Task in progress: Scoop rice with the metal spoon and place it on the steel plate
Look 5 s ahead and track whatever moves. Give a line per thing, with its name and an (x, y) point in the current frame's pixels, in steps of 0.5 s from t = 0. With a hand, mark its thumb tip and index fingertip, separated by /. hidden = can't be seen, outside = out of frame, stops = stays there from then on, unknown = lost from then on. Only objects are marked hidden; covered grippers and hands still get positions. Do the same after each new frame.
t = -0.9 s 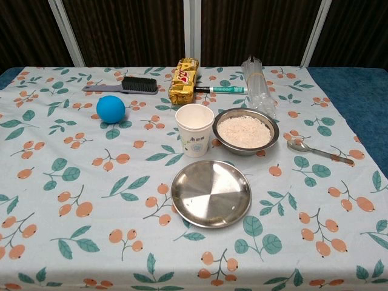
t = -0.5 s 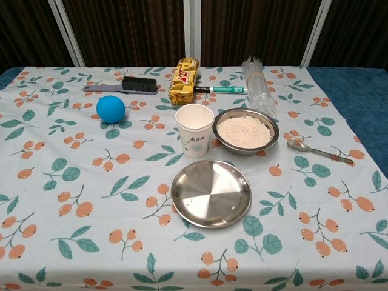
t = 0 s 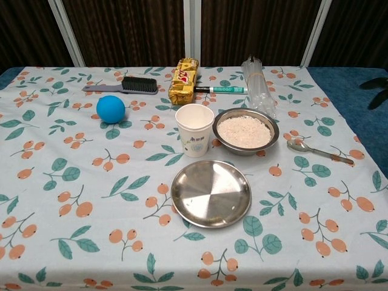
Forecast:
metal spoon: (319, 152) (319, 152) (319, 152) (319, 150) (319, 149) (319, 149) (319, 149) (321, 147) (322, 132) (291, 108) (262, 117)
five-fingered robot hand: (387, 141)/(369, 109) (338, 155)/(320, 119) (335, 159)/(317, 120) (334, 157)/(323, 128) (332, 155)/(330, 139) (327, 155)/(330, 145) (324, 153)/(330, 148) (325, 153)/(333, 147) (328, 136)/(335, 131) (300, 110)/(306, 102) (272, 114)/(277, 107)

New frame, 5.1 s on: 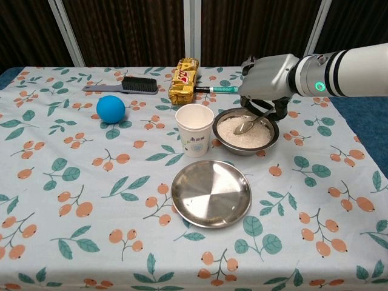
metal spoon: (256, 120) (252, 122) (269, 102) (239, 89) (208, 95) (200, 96) (200, 88) (204, 105) (213, 163) (213, 181) (213, 181)
five-fingered robot hand: (267, 116)/(272, 109) (260, 121)/(264, 112) (278, 102)/(284, 93) (250, 89)/(255, 79) (217, 89)/(221, 80) (203, 84)/(206, 76) (206, 76)/(208, 68) (214, 95)/(217, 86) (223, 161)/(221, 149) (236, 165)/(209, 148) (298, 110)/(276, 77)

